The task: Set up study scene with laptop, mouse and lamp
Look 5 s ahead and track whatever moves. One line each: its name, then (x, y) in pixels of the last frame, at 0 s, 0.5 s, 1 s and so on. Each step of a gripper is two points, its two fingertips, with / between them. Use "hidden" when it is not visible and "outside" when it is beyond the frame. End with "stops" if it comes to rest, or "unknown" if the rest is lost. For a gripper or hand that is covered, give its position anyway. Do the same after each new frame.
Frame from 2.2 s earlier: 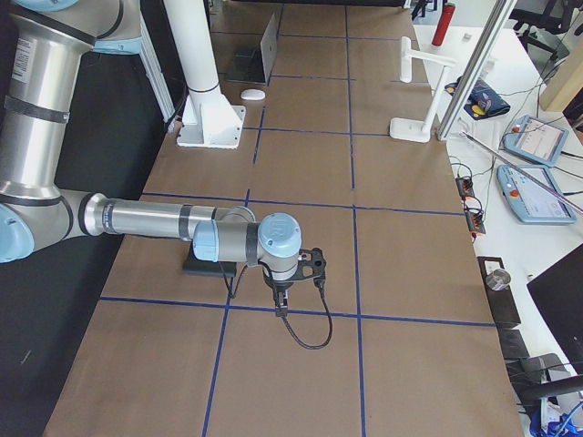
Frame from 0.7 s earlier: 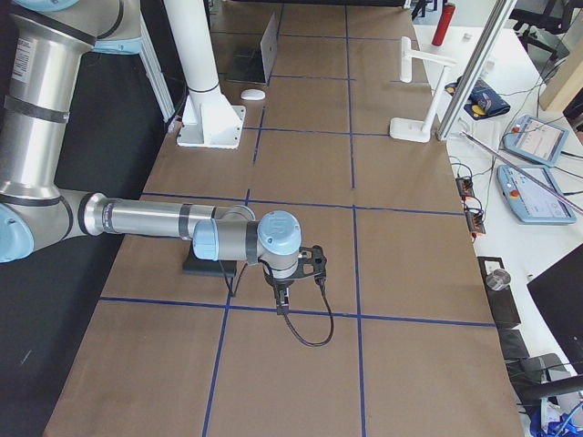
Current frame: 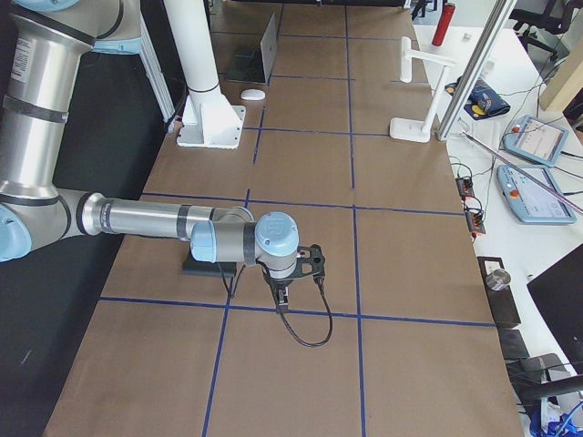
grey laptop: (256, 57) (256, 57) (256, 57) (256, 57) (256, 57) (256, 57) (255, 59) (254, 60) (262, 61) (273, 62) (285, 63)
robot's left gripper: (328, 5)/(318, 10) (318, 15)/(303, 16) (295, 27)/(278, 26) (280, 34)/(263, 31) (273, 36)/(257, 32) (271, 38)/(258, 35) (269, 38)/(264, 37) (272, 36)/(271, 35) (280, 32)/(279, 32) (289, 29)/(288, 29) (305, 27)/(304, 27)

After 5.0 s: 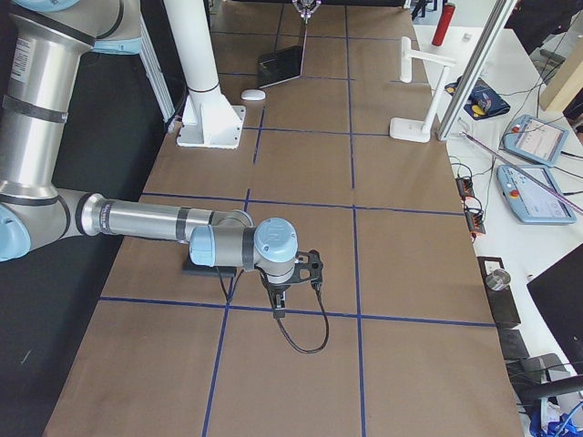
grey laptop: (284, 63) (305, 73) (321, 85) (327, 100) (333, 111) (338, 115) (344, 118) (351, 118) stops
robot's left gripper: (304, 27)/(303, 27) (324, 35)/(324, 35) (347, 45)/(347, 45) (361, 65)/(360, 65) (357, 86)/(355, 86) (362, 91)/(360, 91) (370, 89)/(368, 90) (376, 91)/(374, 91) (380, 91)/(375, 92) (382, 87)/(370, 90) (365, 70)/(352, 74)

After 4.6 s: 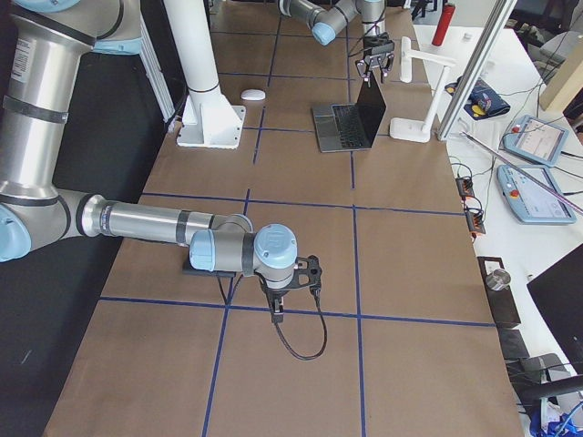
robot's left gripper: (380, 84)/(368, 87) (359, 63)/(346, 66) (353, 39)/(336, 44) (353, 21)/(336, 27) (341, 16)/(328, 25) (326, 23)/(318, 31) (320, 27)/(313, 35) (319, 27)/(311, 35) stops
robot's right gripper: (275, 282)/(277, 314) (275, 282)/(277, 314) (275, 282)/(278, 314) (278, 277)/(281, 309) (274, 257)/(278, 288) (268, 235)/(267, 264) (255, 234)/(251, 262) (245, 249)/(242, 276) (231, 256)/(228, 282) (224, 267)/(223, 289) (222, 269)/(222, 279)

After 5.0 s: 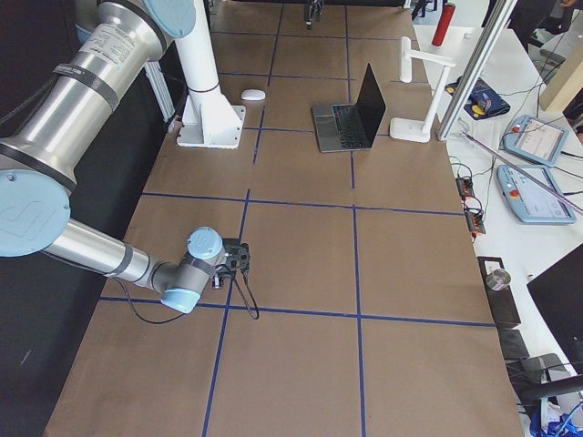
black mouse pad: (211, 256) (216, 248) (234, 233) (276, 205) (318, 178) (330, 173) (343, 168) (348, 170) (349, 174) stops
robot's left gripper: (316, 25)/(308, 32) (316, 24)/(308, 32) (316, 25)/(308, 32) (316, 25)/(308, 32) (316, 24)/(308, 32) (316, 24)/(308, 32) (316, 25)/(308, 32) (316, 25)/(308, 32) (316, 25)/(308, 33) (306, 34)/(300, 42) (285, 54)/(281, 64)
robot's right gripper: (222, 269)/(222, 279) (223, 269)/(223, 269) (245, 239)/(245, 240) (288, 214)/(288, 214) (328, 178)/(328, 178) (352, 156)/(352, 157) (358, 166)/(358, 167) (357, 175)/(357, 176) (357, 168)/(359, 184) (356, 171)/(358, 192) (338, 204)/(342, 226)

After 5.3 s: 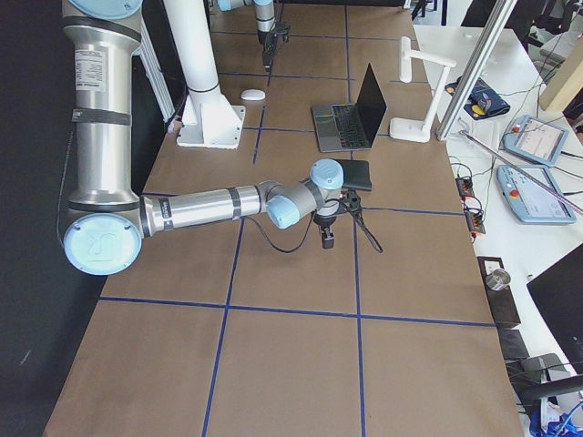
white computer mouse: (253, 95) (253, 95) (253, 95) (253, 95) (253, 95) (254, 94) (261, 93) (277, 90) (296, 97) (319, 120) (332, 138)
robot's left gripper: (271, 63)/(268, 74) (252, 73)/(250, 85) (250, 79)/(247, 91) (251, 87)/(249, 98) (252, 90)/(249, 101) (252, 95)/(250, 102) (256, 90)/(255, 97) (273, 83)/(271, 90) (293, 95)/(292, 103) (318, 119)/(318, 127) (338, 144)/(340, 153)
robot's right gripper: (319, 224)/(325, 247) (294, 256)/(304, 282) (289, 262)/(300, 288) (289, 263)/(300, 289) (288, 263)/(299, 289) (287, 263)/(299, 290) (287, 263)/(299, 289) (285, 265)/(296, 291) (284, 267)/(294, 294) stops

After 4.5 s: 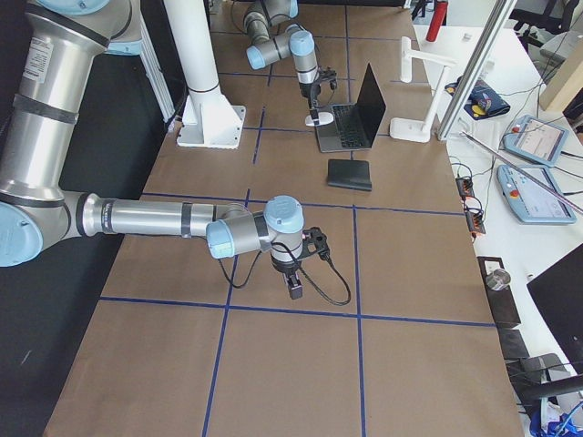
white computer mouse: (319, 119) (331, 137) (344, 155) (347, 164) (346, 170) stops
robot's left gripper: (317, 117)/(317, 126) (338, 143)/(340, 152) (344, 156)/(346, 165) (339, 159)/(344, 170) (333, 161)/(337, 173) (324, 141)/(326, 155) (318, 101)/(312, 114) (327, 69)/(313, 79) (330, 36)/(317, 44) (325, 1)/(318, 9) outside
robot's right gripper: (283, 268)/(294, 295) (283, 269)/(293, 295) (281, 269)/(291, 296) (280, 270)/(290, 297) (281, 269)/(291, 296) (281, 270)/(290, 297) (281, 269)/(290, 296) (281, 268)/(290, 295) (281, 269)/(290, 296) (280, 270)/(289, 297) (280, 277)/(288, 305)

